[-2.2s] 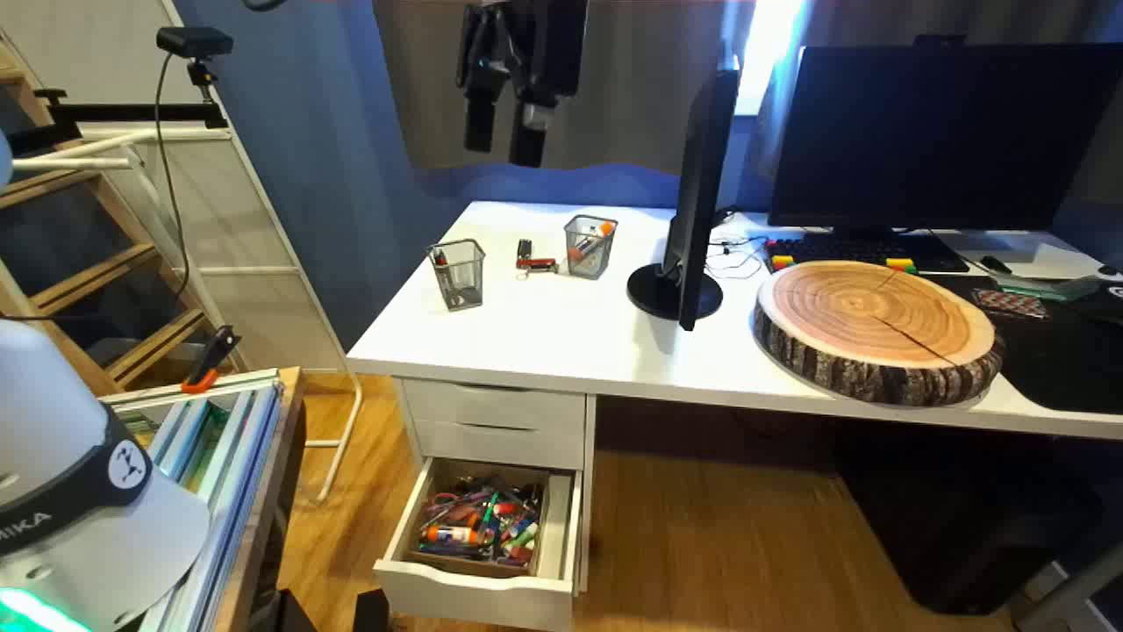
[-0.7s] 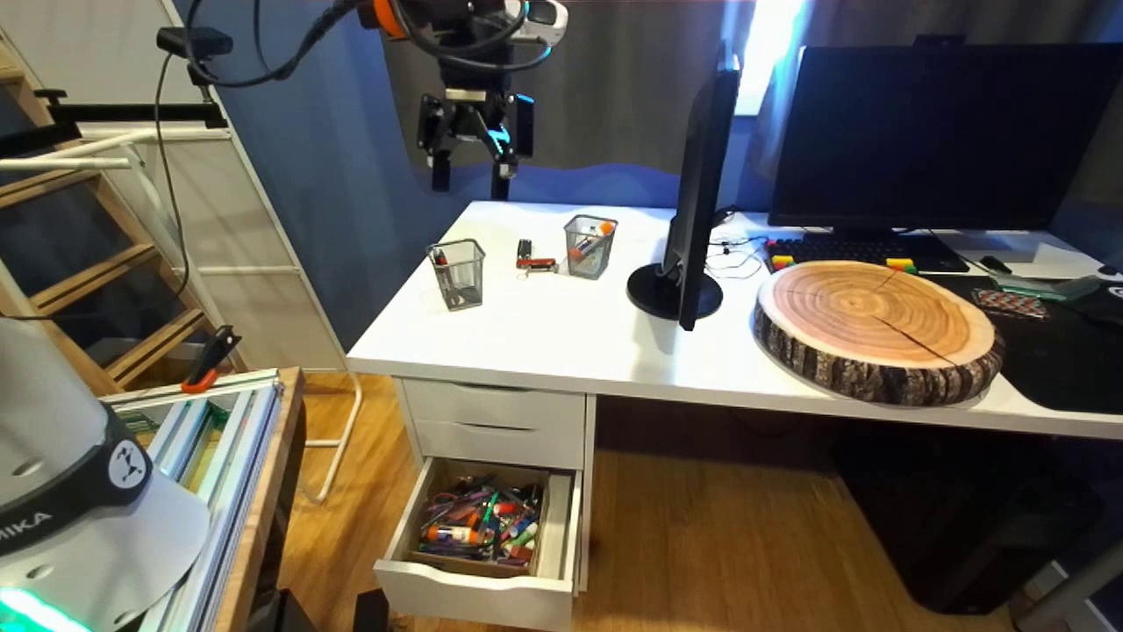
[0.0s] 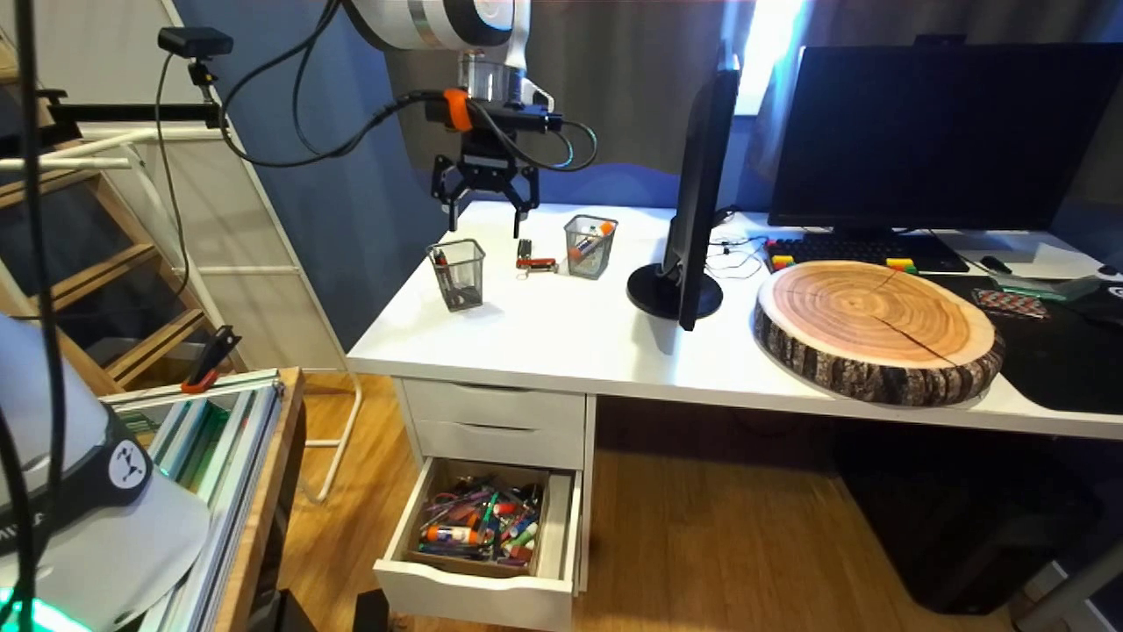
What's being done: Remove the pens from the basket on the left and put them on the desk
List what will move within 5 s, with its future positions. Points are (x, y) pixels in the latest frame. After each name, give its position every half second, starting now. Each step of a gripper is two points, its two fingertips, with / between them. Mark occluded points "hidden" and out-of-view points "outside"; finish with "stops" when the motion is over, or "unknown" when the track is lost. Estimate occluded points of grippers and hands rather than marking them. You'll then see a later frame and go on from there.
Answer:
gripper: (517, 236)/(459, 231) (517, 239)/(460, 233) (497, 225)/(442, 223) (455, 226)/(404, 231) (446, 231)/(399, 240) (446, 235)/(400, 243) (453, 238)/(408, 246) (452, 245)/(418, 253) (455, 251)/(427, 259) stops

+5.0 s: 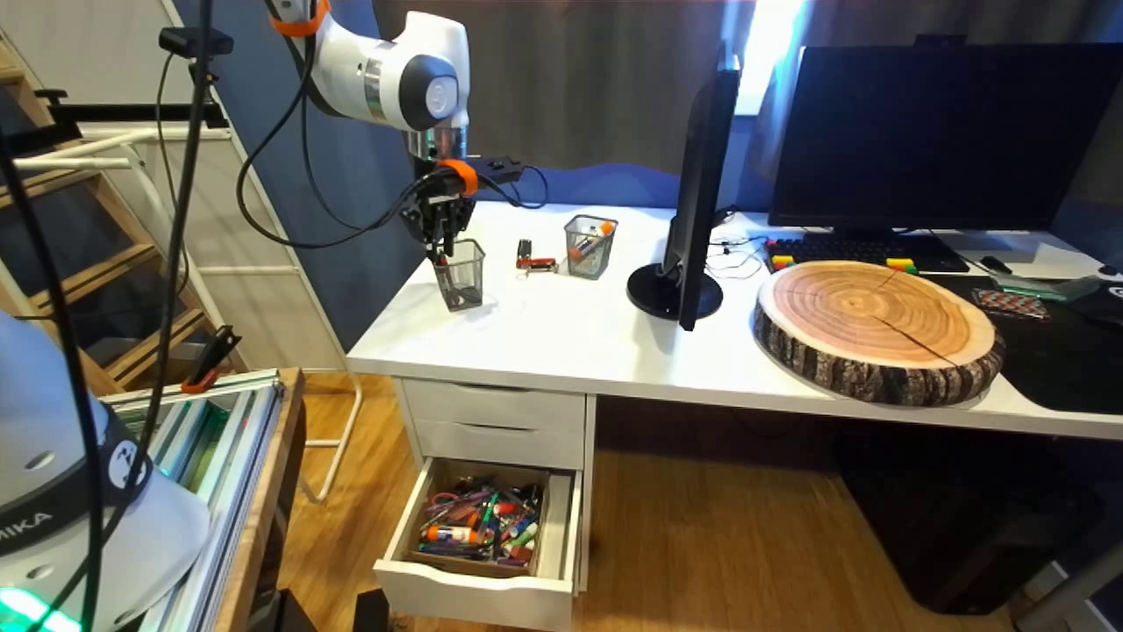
gripper: (450, 254)/(434, 259) (446, 256)/(439, 259) (447, 254)/(442, 256) (451, 253)/(436, 258) (453, 252)/(433, 258) (467, 239)/(425, 251) (459, 248)/(409, 249) (464, 245)/(414, 242) (465, 250)/(415, 246) (474, 255)/(425, 253) (482, 255)/(433, 256)

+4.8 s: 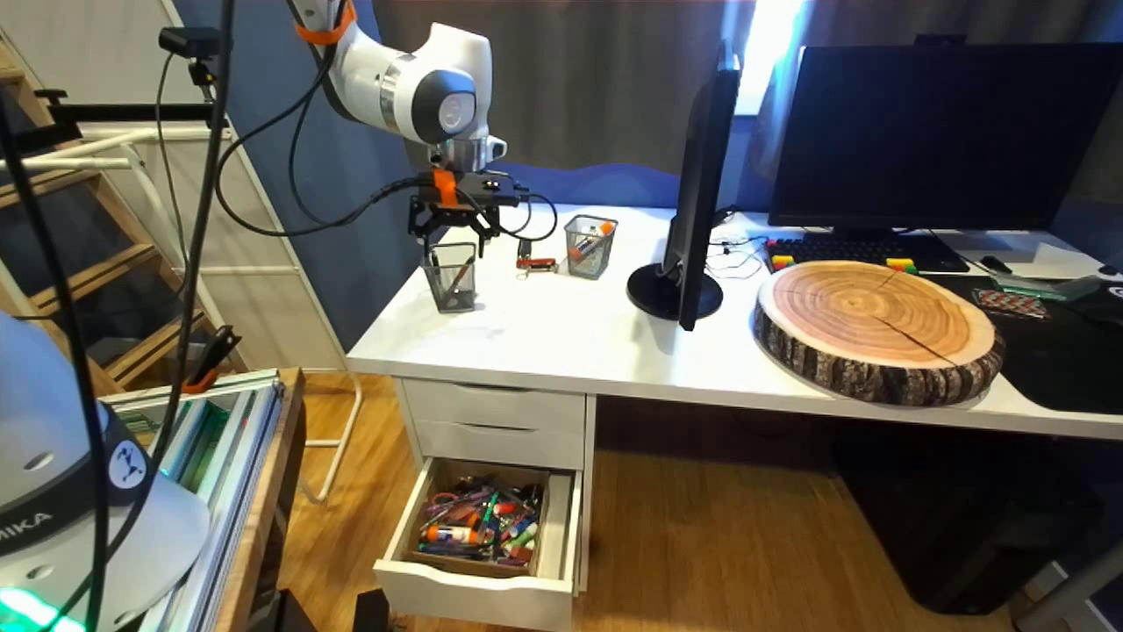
black pen: (440, 277) (457, 279) (458, 279) (458, 279) (458, 279) (458, 279) (457, 279) (456, 279) (459, 278) stops
gripper: (480, 255)/(431, 255) (483, 255)/(433, 256) (481, 259)/(440, 260) (478, 261)/(445, 262) (478, 260)/(449, 261) (477, 258)/(453, 260) (475, 259)/(458, 259) (472, 259)/(462, 259) (470, 259)/(465, 259) (471, 258)/(465, 258) (473, 250)/(468, 251)

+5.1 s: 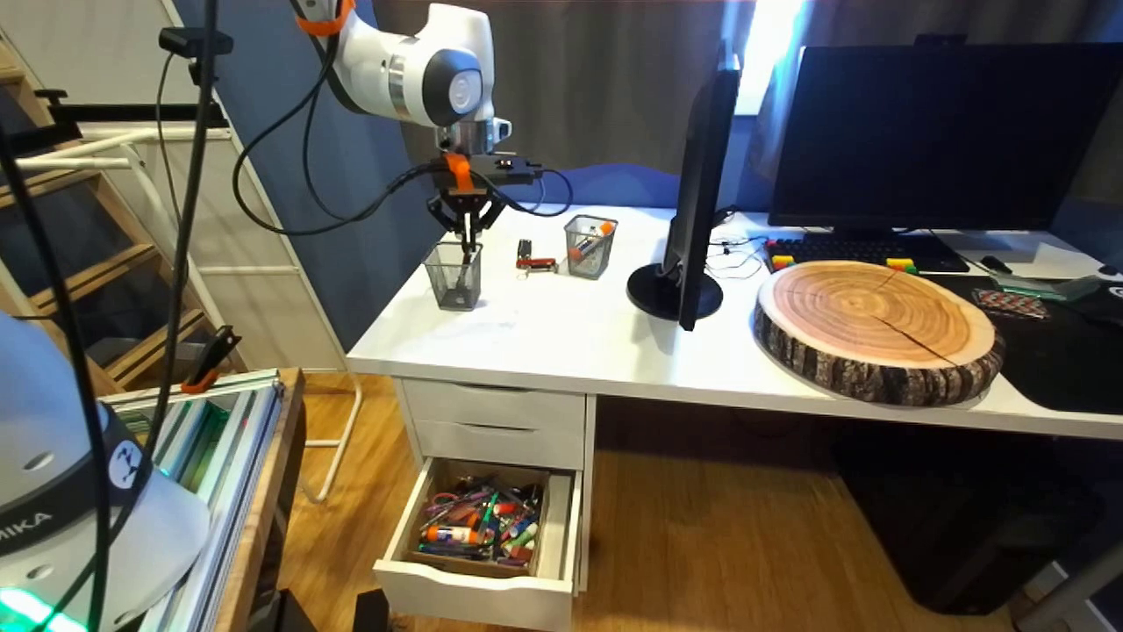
red pen: (463, 270) (463, 253) (465, 233) (482, 225) (499, 216) (512, 230) (522, 259) (530, 291) (542, 315) stops
black pen: (463, 270) (462, 255) (463, 237) (481, 228) (498, 219) (511, 233) (520, 263) (527, 295) (530, 316) stops
gripper: (473, 249)/(468, 250) (472, 232)/(467, 233) (474, 213)/(468, 214) (477, 196)/(472, 197) (500, 194)/(494, 195) (516, 217)/(510, 218) (518, 249)/(512, 249) (529, 284)/(524, 283) (536, 300)/(521, 299) (541, 301)/(501, 298) (523, 255)/(470, 253)

